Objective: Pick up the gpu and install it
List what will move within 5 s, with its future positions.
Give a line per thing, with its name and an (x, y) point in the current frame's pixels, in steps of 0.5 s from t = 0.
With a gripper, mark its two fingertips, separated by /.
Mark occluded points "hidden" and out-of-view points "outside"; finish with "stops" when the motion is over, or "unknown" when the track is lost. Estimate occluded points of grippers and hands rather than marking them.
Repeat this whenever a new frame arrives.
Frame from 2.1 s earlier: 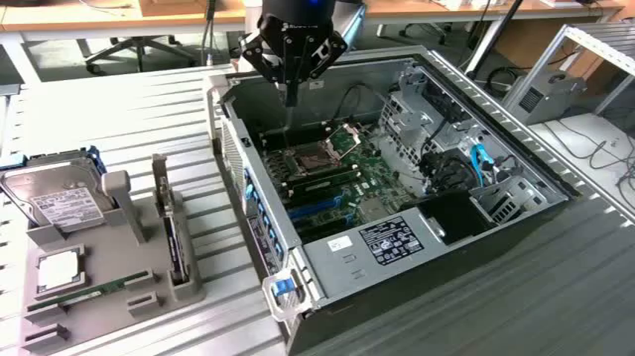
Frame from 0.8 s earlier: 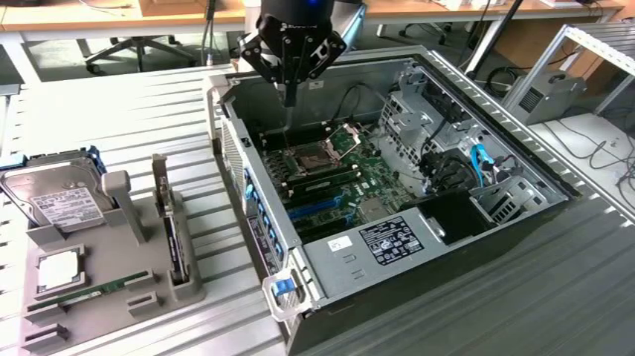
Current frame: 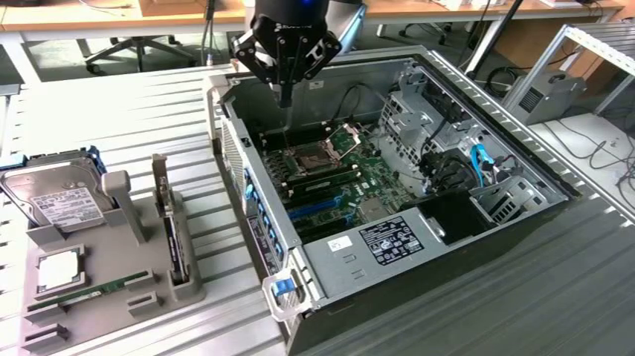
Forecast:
gripper: (284, 103)/(284, 103) (283, 103)/(282, 103) (281, 103)/(281, 103) (280, 103)/(279, 103) (278, 103)/(278, 104) (277, 104)/(276, 104) (275, 104)/(275, 104) (274, 104)/(274, 104) (272, 104)/(272, 104) (270, 105)/(269, 105) (267, 105)/(266, 105)

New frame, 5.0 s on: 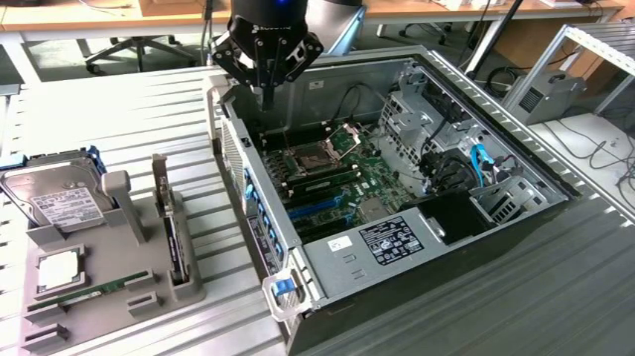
gripper: (267, 105)/(266, 105) (265, 106)/(264, 106) (263, 106)/(262, 106) (261, 106)/(261, 106) (260, 107)/(259, 107) (258, 107)/(258, 107) (256, 107)/(256, 107) stops

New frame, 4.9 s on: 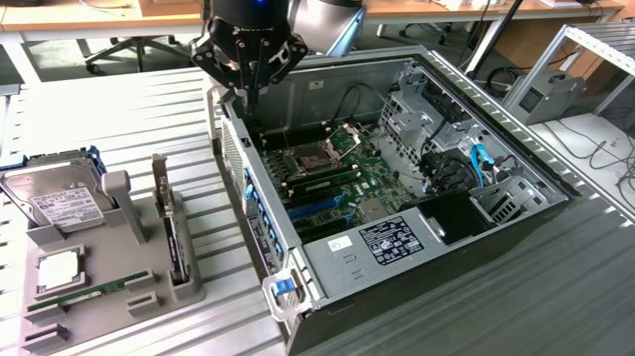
gripper: (252, 108)/(252, 108) (251, 108)/(251, 108) (249, 108)/(249, 108) (248, 109)/(247, 109) (246, 109)/(246, 109) (245, 109)/(245, 109) (244, 109)/(244, 109) (243, 109)/(242, 109) stops

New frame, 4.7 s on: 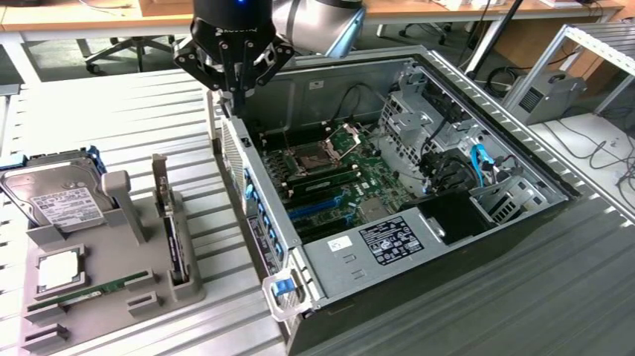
gripper: (239, 110)/(238, 110) (238, 110)/(237, 110) (236, 110)/(236, 111) (235, 111)/(235, 111) (233, 111)/(233, 111) (232, 111)/(231, 111) (230, 112)/(230, 112) stops

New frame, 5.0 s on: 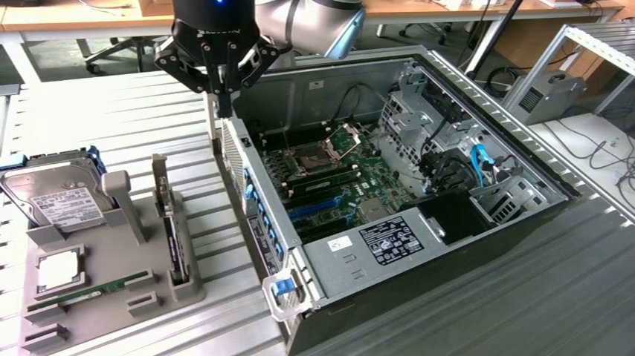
gripper: (226, 112)/(225, 112) (224, 113)/(224, 113) (223, 113)/(222, 113) (221, 113)/(220, 113) (219, 113)/(219, 113) (217, 114)/(217, 114) (216, 114)/(215, 114) (214, 114)/(214, 114) (212, 115)/(211, 115) stops

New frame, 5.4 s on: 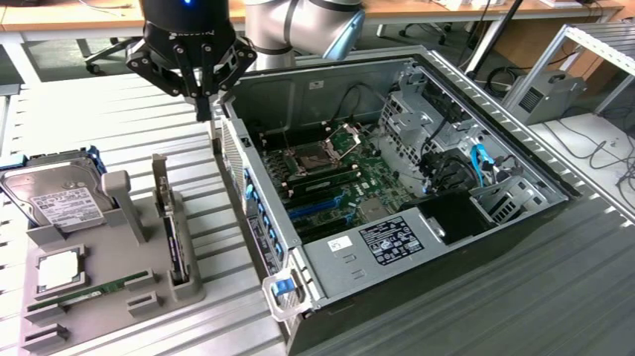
gripper: (205, 116)/(205, 116) (203, 116)/(202, 116) (201, 116)/(201, 116) (199, 117)/(198, 117) (196, 117)/(195, 117) (193, 118)/(193, 118) (190, 118)/(190, 118) stops

